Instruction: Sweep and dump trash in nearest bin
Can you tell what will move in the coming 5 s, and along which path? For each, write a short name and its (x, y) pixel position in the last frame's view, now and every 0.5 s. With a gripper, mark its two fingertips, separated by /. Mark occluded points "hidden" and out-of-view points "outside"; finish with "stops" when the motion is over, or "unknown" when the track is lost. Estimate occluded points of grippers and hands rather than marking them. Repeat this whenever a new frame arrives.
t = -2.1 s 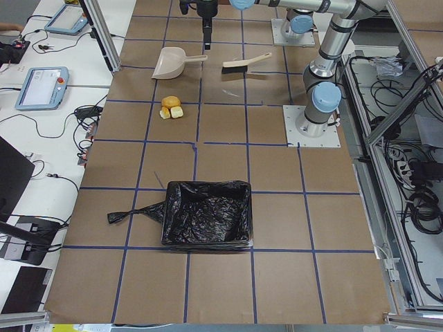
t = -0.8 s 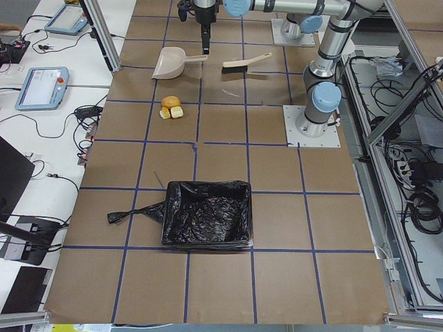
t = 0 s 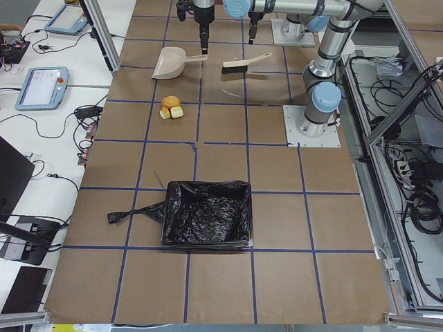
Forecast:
robot's left gripper: (205, 54)/(205, 40) (205, 55)/(205, 41) (205, 58)/(205, 44) (199, 59)/(201, 45) (192, 51)/(195, 37) (186, 54)/(191, 41) (190, 58)/(195, 46) (192, 61)/(196, 49) (194, 62)/(197, 51) (196, 64)/(199, 53) (198, 66)/(202, 55)
robot's right gripper: (249, 46)/(250, 37) (255, 53)/(253, 45) (255, 60)/(253, 51) (255, 66)/(252, 57) (254, 65)/(251, 56) (252, 63)/(249, 54) (241, 55)/(239, 45) (241, 42)/(239, 32) (250, 45)/(248, 36) (254, 51)/(252, 42) (254, 56)/(252, 47)

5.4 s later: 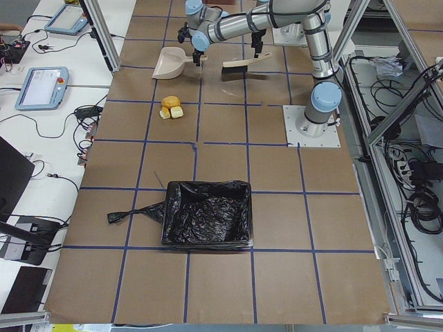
beige dustpan: (173, 62) (173, 61) (172, 59) (166, 55) (160, 57) (163, 64) (167, 75) (169, 94) (171, 113) (172, 130) (170, 139)
hand brush with black bristles: (242, 64) (242, 64) (242, 64) (242, 64) (242, 64) (242, 64) (240, 63) (230, 56) (220, 50) (206, 45) (178, 50)
robot's left gripper: (199, 66)/(202, 56) (199, 64)/(201, 56) (198, 62)/(200, 58) (194, 58)/(195, 54) (188, 62)/(191, 57) (188, 70)/(192, 65) (193, 85)/(198, 81) (193, 102)/(199, 98) (196, 123)/(203, 119) (185, 145)/(193, 142) (179, 156)/(186, 153)
robot's right gripper: (255, 59)/(252, 50) (258, 63)/(255, 54) (259, 67)/(256, 58) (258, 68)/(256, 58) (259, 66)/(255, 57) (260, 66)/(257, 57) (257, 65)/(255, 60) (254, 63)/(253, 61) (243, 56)/(242, 53) (221, 45)/(220, 43) (194, 51)/(194, 48)

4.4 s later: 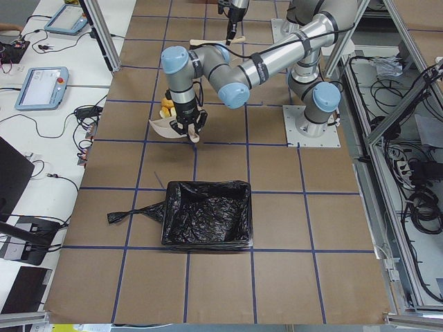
beige dustpan: (172, 128) (170, 139) (171, 136) (172, 131) (173, 128) (175, 125) stops
hand brush with black bristles: (213, 44) (182, 49) (168, 59) (155, 70) (155, 76) (156, 82) (164, 79) (173, 75) (180, 86) (187, 97) (194, 106)
orange-brown potato-shaped lump: (171, 102) hidden hidden hidden hidden hidden hidden hidden hidden hidden (169, 115)
robot's left gripper: (189, 140)/(196, 137) (179, 155)/(186, 152) (179, 157)/(186, 154) (178, 150)/(185, 148) (179, 144)/(186, 142) stops
robot's right gripper: (226, 46)/(226, 44) (199, 49)/(199, 47) (182, 61)/(183, 58) (170, 70)/(171, 68) (167, 77)/(168, 75) (170, 82)/(170, 80) (178, 79)/(178, 76) (185, 73)/(186, 70) (193, 83)/(193, 81) (198, 101)/(199, 98) (206, 108)/(206, 104)

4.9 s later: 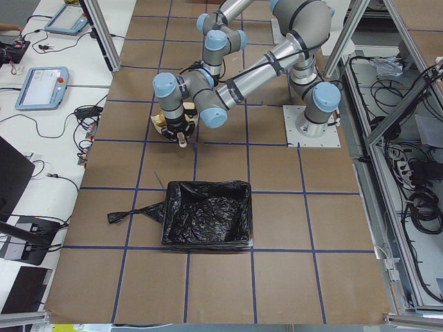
beige dustpan: (174, 123) (172, 122) (170, 121) (168, 123) (163, 125) (158, 127) (157, 133) (155, 138) (168, 157) (184, 179) (213, 203)
hand brush with black bristles: (194, 107) (191, 99) (185, 88) (180, 71) (183, 50) (195, 33) (206, 35) (216, 38) (224, 49) (230, 61) (233, 65)
orange-brown potato-shaped lump: (169, 116) (167, 114) (166, 114) (164, 116) (160, 118) (156, 121) (152, 127) (147, 134) (161, 153) (179, 175) (208, 199)
small bread piece: (160, 120) (158, 117) (156, 116) (154, 118) (150, 121) (145, 123) (140, 131) (135, 139) (147, 163) (163, 190) (193, 217)
squarish yellow bread chunk: hidden hidden hidden hidden hidden hidden hidden (164, 126) (175, 141) (188, 159) (214, 181)
robot's left gripper: (179, 143)/(186, 141) (178, 139)/(185, 138) (178, 138)/(185, 136) (178, 139)/(184, 137) (177, 140)/(183, 137) (176, 142)/(183, 139) (176, 145)/(183, 142) (178, 154)/(184, 149) (185, 168)/(190, 162) (216, 190)/(220, 182) (262, 217)/(265, 208)
robot's right gripper: (205, 108)/(206, 105) (206, 99)/(207, 96) (201, 90)/(201, 87) (192, 71)/(193, 67) (196, 51)/(197, 47) (210, 33)/(211, 30) (227, 24)/(228, 21) (232, 35)/(232, 33) (237, 56)/(237, 53) (243, 62)/(243, 60) (248, 65)/(248, 62)

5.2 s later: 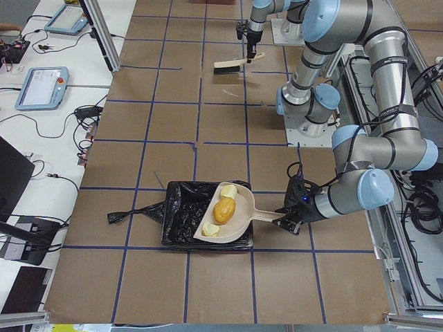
beige dustpan: (229, 214) (229, 218) (230, 222) (232, 228) (234, 228) (233, 225) (227, 215) (221, 206) (194, 171) (164, 133) (156, 115)
orange-brown potato-shaped lump: (224, 210) (210, 204) (201, 201) stops
small bread piece: (210, 230) (209, 231) (209, 233) (211, 236) (208, 235) (203, 233) (195, 230) (186, 227) stops
squarish yellow bread chunk: (228, 192) (229, 196) (231, 201) (232, 206) (227, 209) (223, 212) stops
robot's left gripper: (272, 222)/(275, 213) (269, 223)/(272, 215) (267, 227)/(271, 219) (265, 223)/(270, 216) (265, 220)/(270, 213) (260, 209)/(266, 203) (261, 200)/(267, 194) (251, 185)/(258, 181) (205, 149)/(214, 147) (184, 120)/(191, 117) (174, 101)/(180, 98)
robot's right gripper: (248, 64)/(247, 61) (246, 61)/(246, 58) (248, 61)/(247, 58) (249, 62)/(248, 59) (248, 64)/(248, 61) (247, 64)/(246, 58) (237, 55)/(237, 46) (229, 29)/(229, 20) (218, 3)/outside outside outside

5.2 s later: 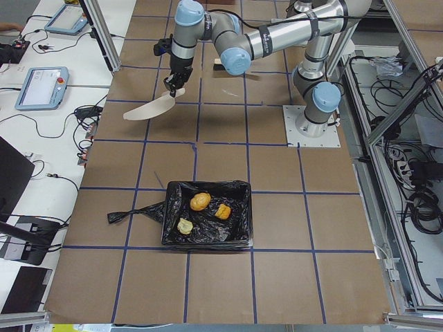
beige dustpan: (153, 108) (155, 90) (157, 72) (162, 63) (167, 61) (170, 60) (174, 60) stops
robot's left gripper: (173, 96)/(178, 92) (172, 81)/(176, 77) (177, 64)/(180, 60) (184, 59)/(186, 55) (189, 56)/(190, 51) (192, 54)/(194, 49) (195, 53)/(197, 49) (197, 53)/(198, 48) (191, 58)/(194, 46) (195, 64)/(198, 51) (207, 51)/(208, 38)

